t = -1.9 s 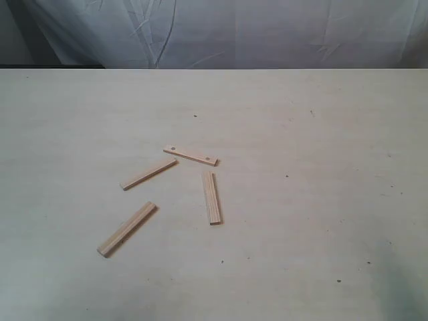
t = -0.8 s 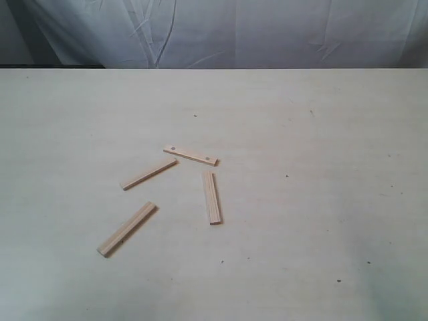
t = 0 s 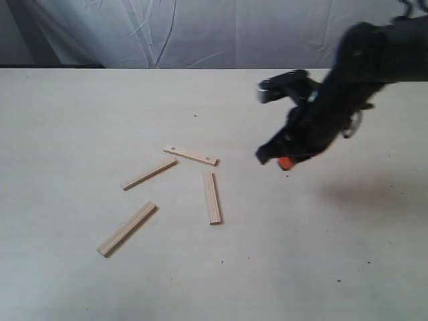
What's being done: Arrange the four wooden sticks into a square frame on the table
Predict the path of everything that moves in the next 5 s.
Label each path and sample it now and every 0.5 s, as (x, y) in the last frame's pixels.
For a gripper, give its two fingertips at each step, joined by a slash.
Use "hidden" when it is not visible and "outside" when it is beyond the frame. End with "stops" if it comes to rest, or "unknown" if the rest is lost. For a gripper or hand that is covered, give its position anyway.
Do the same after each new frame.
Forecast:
wooden stick with two dots: (191, 156) (191, 156) (191, 155) (208, 146) (209, 152) (208, 153) (214, 148) stops
plain wooden stick: (212, 198) (212, 198) (212, 198) (212, 198) (212, 198) (212, 198) (212, 198) (212, 198) (212, 198) (214, 197) (228, 160)
robot's right gripper: (286, 171)/(286, 171) (189, 154)/(198, 143) (190, 161)/(193, 155) (205, 151)/(207, 146) (198, 160)/(206, 139) (206, 161)/(215, 144) (219, 155)/(220, 145) (213, 145)/(223, 129) (195, 194)/(218, 185) (205, 209)/(228, 199) (215, 167)/(228, 164)

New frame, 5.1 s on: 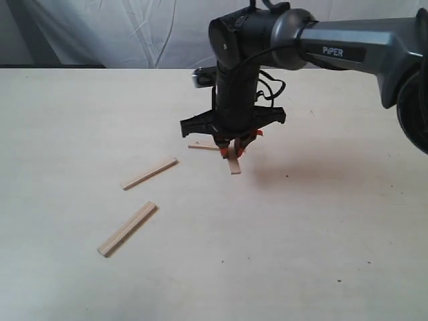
robot's right gripper: (222, 157)/(235, 155) (223, 163)/(235, 162) (226, 165)/(238, 164) stops

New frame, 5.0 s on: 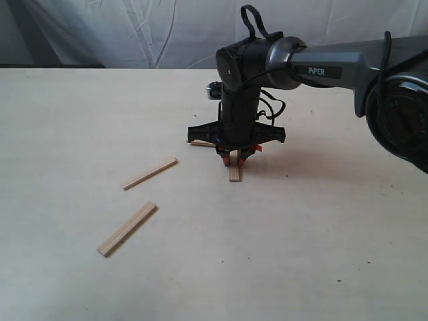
thin plain wooden stick: (149, 174) (149, 174) (149, 174) (149, 174) (149, 174) (170, 156) (188, 151) (193, 157) stops
robot's left gripper: outside outside outside outside (134, 150)/(156, 163) (145, 178)/(154, 182) (194, 151)/(205, 151) (191, 163)/(202, 163) (188, 164)/(199, 164) (185, 156)/(204, 156) (105, 123)/(105, 123)
robot's right gripper: (225, 165)/(237, 165) (214, 155)/(241, 155) (229, 123)/(258, 124) (230, 118)/(258, 118) (263, 118)/(279, 119) (261, 118)/(282, 118) (263, 114)/(284, 114) (264, 114)/(284, 114) (264, 114)/(284, 114) (264, 114)/(284, 114) (227, 139)/(227, 139)

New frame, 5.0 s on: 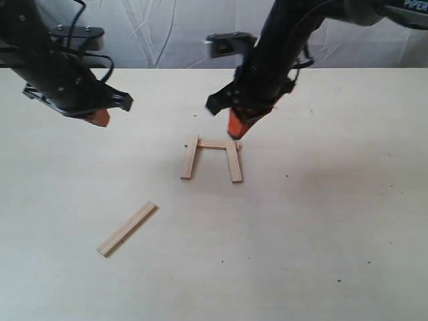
thick plain wooden stick: (127, 229) (127, 229) (126, 227) (126, 225) (132, 224) (141, 223) (141, 223) (141, 223) (166, 209) (189, 188) (212, 166)
robot's left gripper: (105, 123)/(105, 123) (69, 133)/(69, 133) (67, 123)/(67, 123) (69, 116)/(70, 116) (70, 115)/(70, 115) (96, 115)/(96, 115) (84, 119)/(84, 118) (82, 119)/(83, 119) (87, 118)/(87, 118) (146, 142)/(146, 142) (171, 157)/(171, 157)
robot's right gripper: (227, 139)/(227, 139) (125, 210)/(124, 184) (132, 246)/(122, 220) (122, 224)/(109, 199) (143, 232)/(136, 223) (176, 161)/(176, 161) (153, 219)/(147, 198) (138, 233)/(130, 211) (160, 219)/(154, 208) (215, 160)/(213, 149) (206, 172)/(206, 162)

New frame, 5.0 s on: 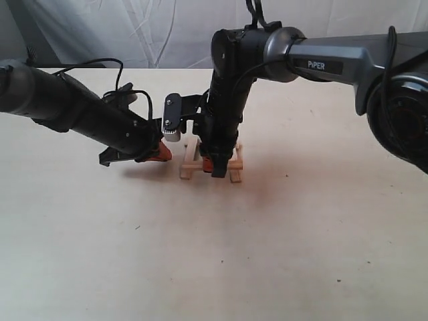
plain wooden stick: (233, 160) (225, 168) (223, 169) (223, 169) (223, 169) (223, 169) (223, 169) (223, 169) (221, 169) (221, 169) (212, 167)
thin plain wooden stick: (190, 157) (185, 157) (185, 156) (185, 156) (185, 156) (185, 156) (185, 156) (185, 156) (185, 156) (185, 156) (181, 152)
thick plain wooden stick: (212, 166) (209, 165) (202, 167) (200, 173) (201, 173) (201, 173) (201, 173) (201, 176) (218, 202) stops
robot's left gripper: (171, 157)/(171, 157) (174, 159)/(175, 159) (177, 162)/(177, 162) (177, 162)/(177, 162) (175, 163)/(175, 163) (175, 163)/(175, 163) (175, 163)/(175, 163) (175, 164)/(176, 164) (175, 164)/(176, 164) (176, 164)/(176, 164) (161, 150)/(161, 149)
robot's right gripper: (206, 172)/(206, 162) (201, 170)/(202, 161) (190, 173)/(194, 164) (187, 182)/(198, 165) (241, 157)/(242, 157) (232, 172)/(233, 172) (228, 167)/(228, 167) (227, 170)/(227, 170) (224, 172)/(225, 172) (232, 179)/(232, 179) (211, 192)/(240, 191)

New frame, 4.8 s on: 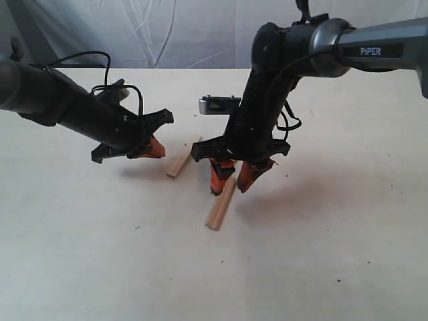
wooden stick with two dots: (213, 150) (204, 148) (195, 145) (191, 146) (191, 147) (189, 151) (187, 156) stops
plain wooden stick: (221, 169) (198, 164) (178, 159) (171, 157) (174, 159) (186, 166) (198, 173) (200, 175) (199, 174) (196, 174) (195, 174)
thin plain wooden stick: (185, 156) (177, 145) (170, 135) (170, 133) (169, 136) (166, 151) (162, 166) (161, 169) (160, 166) (159, 163) (159, 161)
thick plain wooden stick: (221, 203) (220, 200) (225, 195) (251, 179) (245, 169) (228, 153) (211, 137) (190, 167) (179, 179) (174, 182) (169, 173)
robot's left gripper: (166, 154)/(166, 154) (162, 151)/(162, 151) (163, 152)/(163, 152) (151, 142)/(151, 141) (152, 152)/(153, 151) (183, 187)/(183, 187) (165, 129)/(165, 129) (137, 141)/(137, 141) (152, 157)/(152, 156) (152, 157)/(152, 157) (151, 167)/(152, 167)
robot's right gripper: (213, 194)/(240, 191) (197, 209)/(229, 211) (215, 208)/(228, 207) (250, 188)/(263, 183) (242, 180)/(254, 176) (237, 169)/(250, 164) (218, 145)/(227, 136) (194, 178)/(197, 167) (181, 194)/(183, 182) (179, 192)/(183, 181) (169, 180)/(175, 170)

